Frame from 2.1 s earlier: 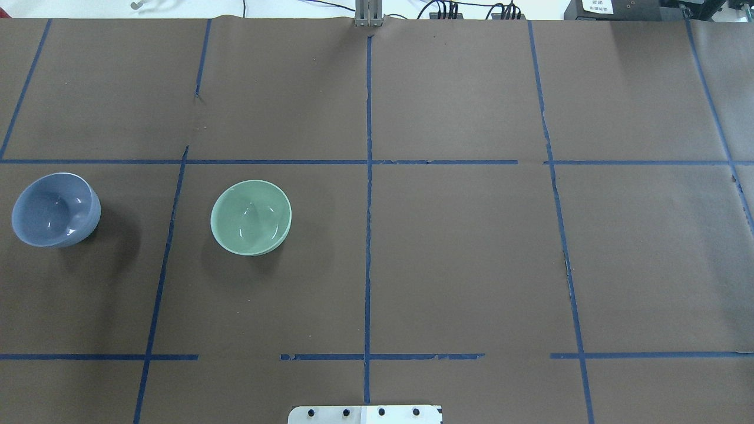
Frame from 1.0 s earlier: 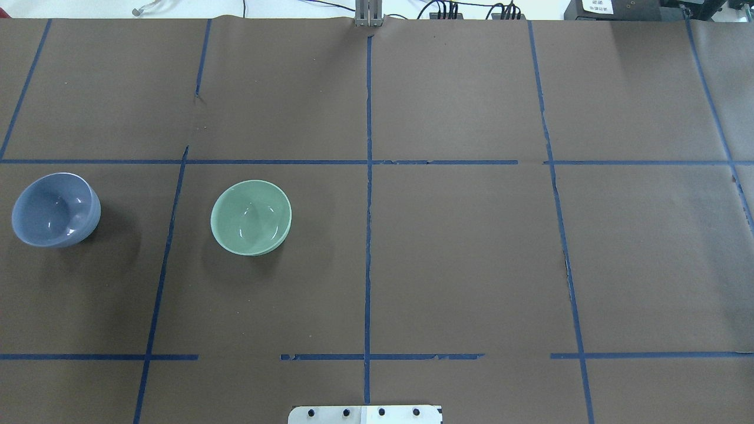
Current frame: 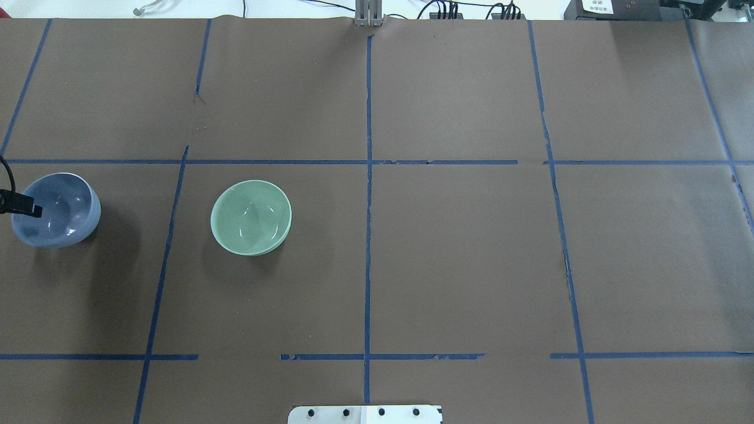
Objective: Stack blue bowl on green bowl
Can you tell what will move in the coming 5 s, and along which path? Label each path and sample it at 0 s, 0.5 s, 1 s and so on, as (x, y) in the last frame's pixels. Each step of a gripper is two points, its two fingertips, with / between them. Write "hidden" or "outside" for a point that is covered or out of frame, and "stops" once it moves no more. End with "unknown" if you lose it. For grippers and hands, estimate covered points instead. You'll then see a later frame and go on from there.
blue bowl: (57, 210) (55, 211) (45, 215) (18, 190) (5, 167) (69, 176) (186, 193) (233, 191) (244, 202) (243, 206) (247, 213)
robot's left gripper: (3, 212)/(43, 211) (23, 216)/(40, 216) (19, 214)/(21, 215) outside outside (31, 192)/(34, 192) (151, 208)/(153, 207) (200, 202)/(202, 202) (209, 216)/(211, 215) (209, 218)/(211, 217) (201, 219)/(218, 215)

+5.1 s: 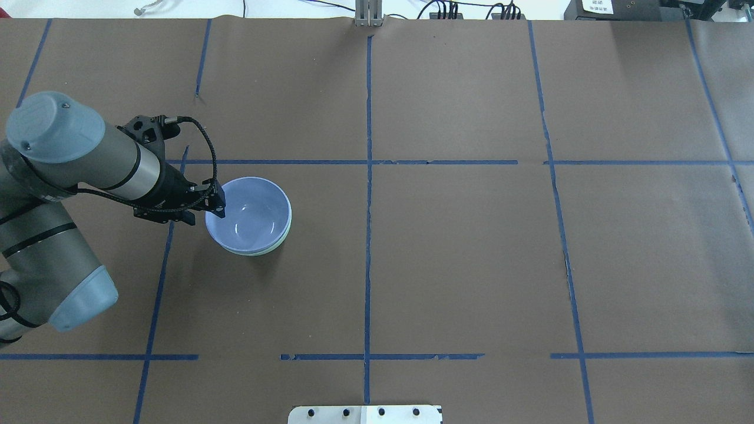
robot's left gripper: (198, 219)/(222, 214) (188, 215)/(232, 205) (131, 154)/(180, 153) (9, 100)/(61, 114) outside outside outside stops

